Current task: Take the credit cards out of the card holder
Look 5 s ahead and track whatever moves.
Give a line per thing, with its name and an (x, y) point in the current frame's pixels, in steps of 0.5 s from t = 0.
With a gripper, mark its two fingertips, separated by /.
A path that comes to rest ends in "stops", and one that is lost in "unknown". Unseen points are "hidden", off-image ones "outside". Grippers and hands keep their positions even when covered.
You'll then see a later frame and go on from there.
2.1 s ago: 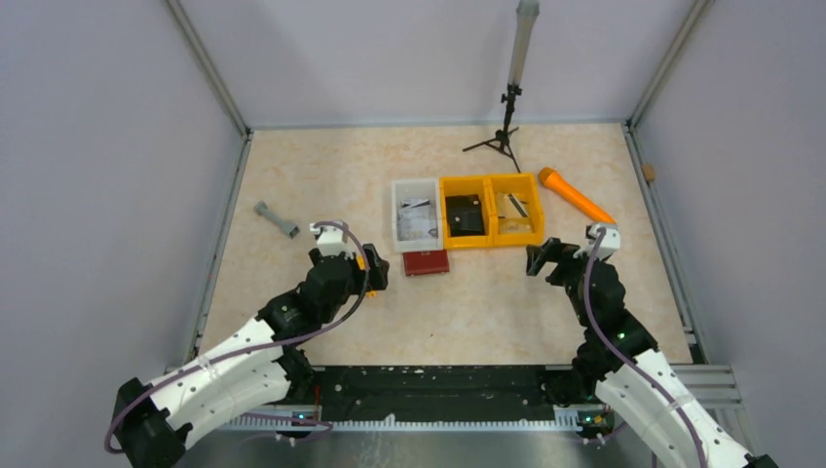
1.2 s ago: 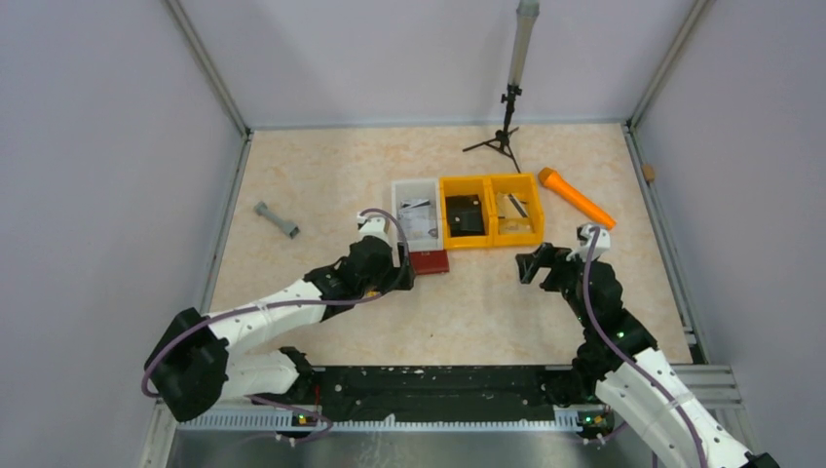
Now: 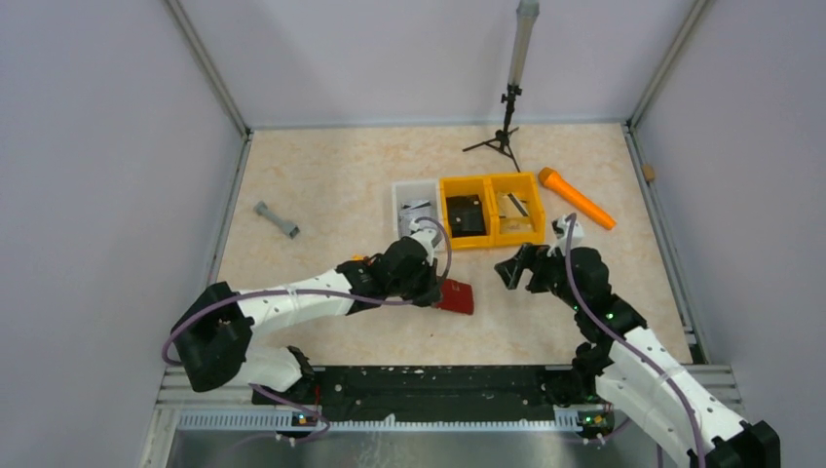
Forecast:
red card holder: (452, 296) (448, 302) (428, 276) (436, 262) (440, 257) (441, 256) (438, 258) (438, 266) (444, 273) (443, 276) (443, 280)
robot's left gripper: (440, 296)/(440, 296) (435, 300)/(435, 300) (422, 272)/(422, 272) (428, 259)/(428, 259) (436, 254)/(436, 254) (436, 250)/(436, 250) (436, 243)/(439, 244) (383, 254)/(408, 256) (414, 277)/(432, 280) (423, 279)/(435, 280) (429, 282)/(432, 282)
robot's right gripper: (496, 265)/(525, 264) (474, 283)/(495, 275) (455, 285)/(467, 260) (439, 292)/(455, 264) (431, 270)/(462, 246) (429, 270)/(458, 247) (435, 265)/(437, 263) (447, 274)/(450, 273) (446, 286)/(449, 286) stops

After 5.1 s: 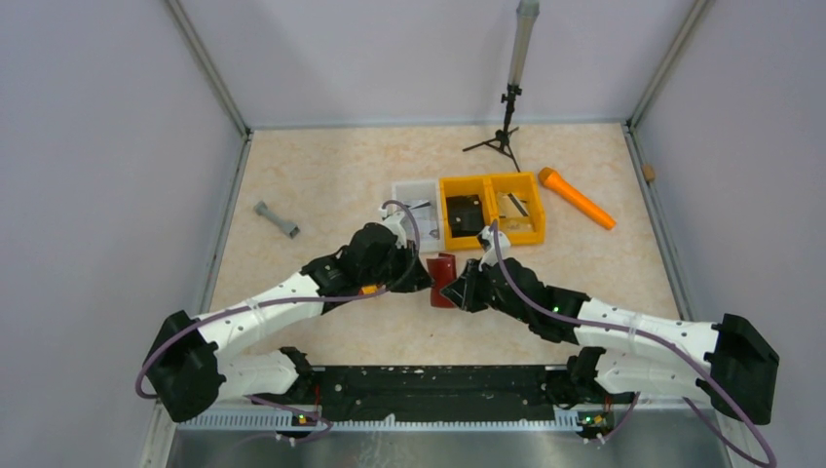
red card holder: (443, 281) (445, 278) (453, 273) (442, 272) (437, 274) (433, 284) (429, 291) (424, 293) (419, 295) stops
robot's left gripper: (430, 281)/(432, 281) (421, 280)/(421, 280) (395, 280)/(419, 280) (409, 280)/(427, 282) (412, 269)/(418, 269) (411, 271)/(411, 271) (413, 286)/(413, 286) (396, 293)/(396, 293) (386, 299)/(386, 299) (387, 300)/(387, 300) (392, 303)/(392, 303)
robot's right gripper: (444, 289)/(447, 289) (449, 284)/(451, 284) (455, 279)/(457, 279) (443, 280)/(445, 280) (440, 282)/(442, 282) (437, 284)/(448, 282) (447, 290)/(475, 285) (454, 294)/(471, 292) (449, 295)/(465, 293) (446, 296)/(457, 295) (438, 299)/(447, 299)

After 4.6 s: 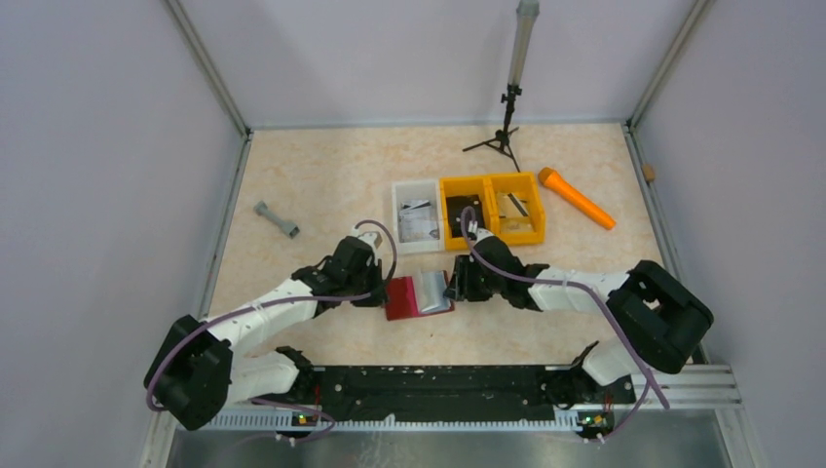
red card holder: (419, 295) (416, 297) (419, 291) (424, 283) (430, 286) (433, 294) (437, 303) stops
robot's left gripper: (388, 300)/(388, 300) (393, 304)/(393, 304) (399, 306)/(399, 306) (393, 306)/(402, 306) (415, 304)/(429, 305) (428, 305)/(445, 305) (428, 311)/(433, 311) (427, 311)/(431, 311) (428, 311)/(432, 312) (426, 310)/(434, 311) (403, 299)/(418, 300)
robot's right gripper: (445, 294)/(456, 294) (436, 299)/(446, 300) (431, 298)/(434, 299) (439, 289)/(442, 289) (457, 293)/(460, 292) (456, 302)/(459, 301) stops

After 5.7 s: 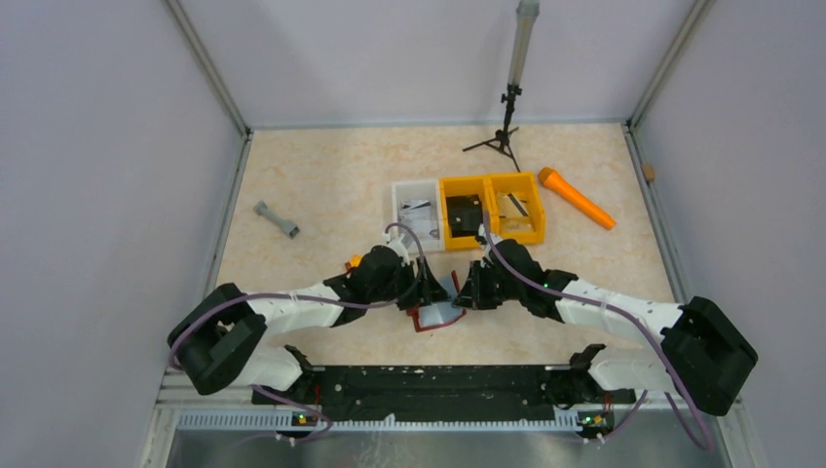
robot's left gripper: (433, 301)/(450, 297) (436, 302)/(446, 299) (440, 303)/(448, 302) (440, 303)/(444, 303) (446, 302)/(447, 302) (445, 303)/(447, 303) (445, 303)/(446, 303) (432, 305)/(435, 306) (413, 309)/(435, 310) (425, 302)/(447, 300) (424, 302)/(446, 299)

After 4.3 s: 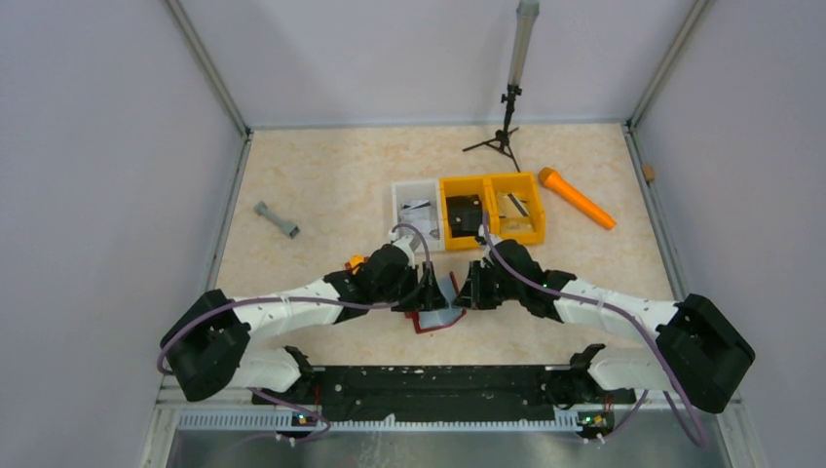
robot's left gripper: (424, 305)/(447, 304) (424, 300)/(445, 297) (425, 303)/(447, 300) (414, 300)/(435, 301) (398, 295)/(419, 297) (421, 296)/(446, 294) (429, 297)/(450, 296) (430, 297)/(452, 297) (414, 299)/(435, 301) (401, 311)/(411, 312) (432, 291)/(432, 291)

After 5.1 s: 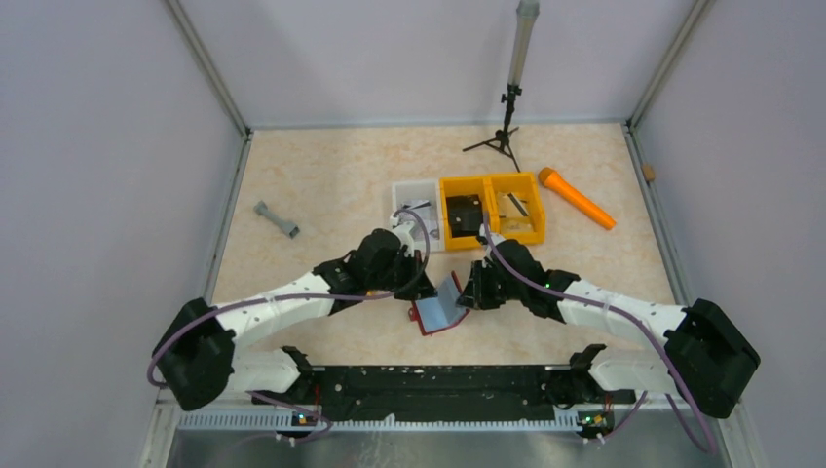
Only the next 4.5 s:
red card holder: (440, 305) (439, 305) (438, 305) (437, 305) (436, 305) (438, 304) (437, 301) (435, 284) (425, 283) (426, 287)
robot's left gripper: (436, 293)/(436, 293) (438, 308)/(438, 308) (434, 314)/(434, 314) (436, 313)/(436, 313) (436, 313)/(436, 313) (434, 313)/(434, 313) (418, 319)/(418, 319) (388, 306)/(408, 303) (393, 288)/(408, 286) (402, 284)/(402, 284)
robot's right gripper: (457, 302)/(459, 302) (455, 303)/(459, 302) (454, 302)/(455, 302) (444, 306)/(450, 305) (442, 309)/(459, 305) (447, 309)/(457, 306) (456, 305)/(458, 305) (455, 291)/(457, 291) (447, 290)/(448, 290) (446, 294)/(448, 293)

